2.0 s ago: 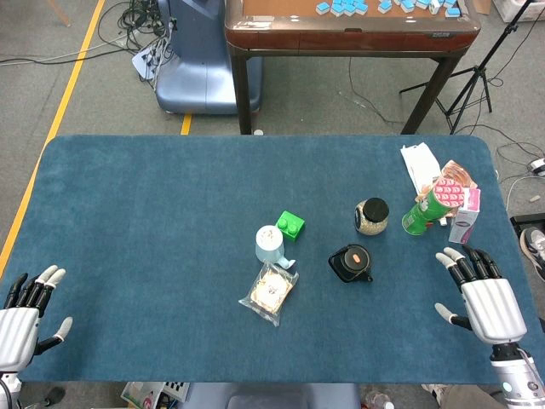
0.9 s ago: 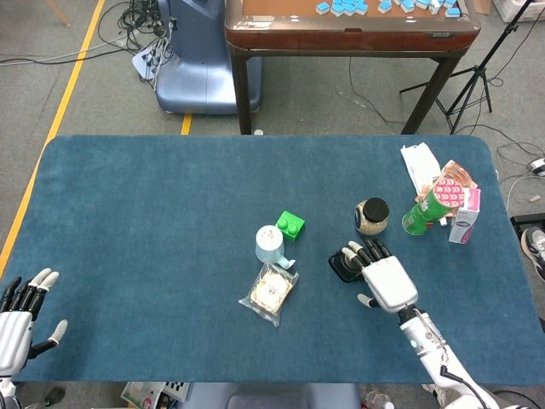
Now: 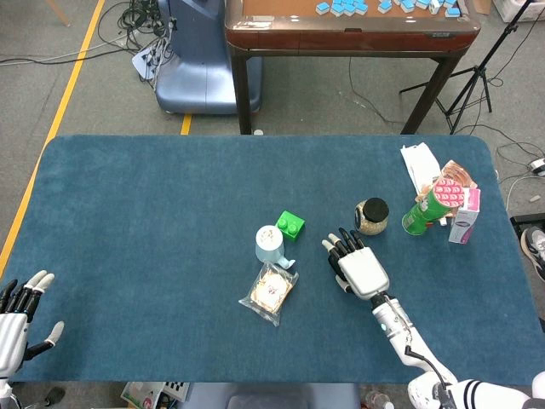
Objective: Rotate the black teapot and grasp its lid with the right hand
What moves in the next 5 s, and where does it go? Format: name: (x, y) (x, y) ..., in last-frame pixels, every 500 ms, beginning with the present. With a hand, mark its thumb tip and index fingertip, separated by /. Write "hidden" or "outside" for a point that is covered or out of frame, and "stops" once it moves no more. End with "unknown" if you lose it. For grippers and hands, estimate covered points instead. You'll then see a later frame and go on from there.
black teapot: (352, 262) (352, 262) (352, 262) (353, 262) (353, 262) (353, 262) (353, 262) (355, 259) (373, 260) (378, 261) (379, 261)
right robot hand: (337, 278)/(324, 242) (359, 267)/(347, 235) (377, 270)/(365, 236) (361, 277)/(351, 231) (360, 276)/(353, 229) (377, 297)/(370, 248) (381, 299)/(375, 248) (383, 300)/(375, 250) (382, 314)/(373, 263) (396, 305)/(386, 254) (421, 305)/(412, 253)

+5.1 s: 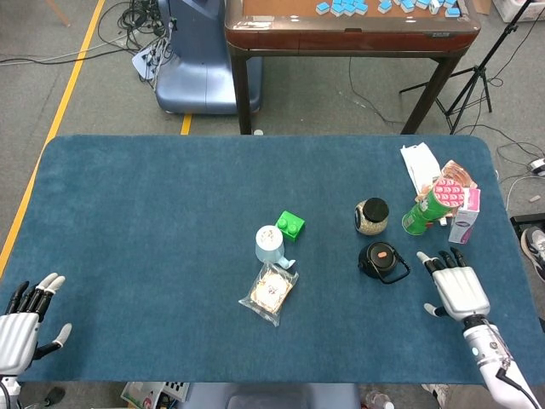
black teapot: (379, 261) (378, 261) (375, 261) (371, 261) (366, 261) (359, 262) stops
left robot hand: (69, 325)/(64, 278) (67, 325)/(62, 278) (66, 325)/(59, 278) (65, 325)/(57, 278) (63, 326)/(56, 278) stops
right robot hand: (426, 306)/(418, 253) (411, 305)/(403, 254) (402, 303)/(393, 253) (397, 298)/(387, 249) (386, 291)/(376, 244) (379, 294)/(367, 246) (372, 300)/(360, 260) (373, 303)/(364, 272) (374, 305)/(366, 276) (374, 307)/(367, 277) (374, 309)/(367, 281)

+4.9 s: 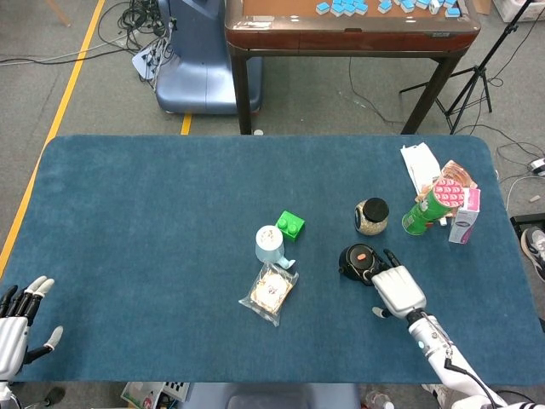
black teapot: (359, 262) (359, 263) (359, 264) (361, 265) (364, 273) (362, 274) (362, 275) (362, 276) (362, 277) (366, 275) (365, 274)
right robot hand: (374, 308)/(367, 279) (375, 312)/(369, 286) (371, 303)/(370, 282) (368, 292)/(371, 275) (355, 283)/(373, 272) (344, 282)/(372, 273) (343, 272)/(371, 273) (346, 266)/(370, 273) stops

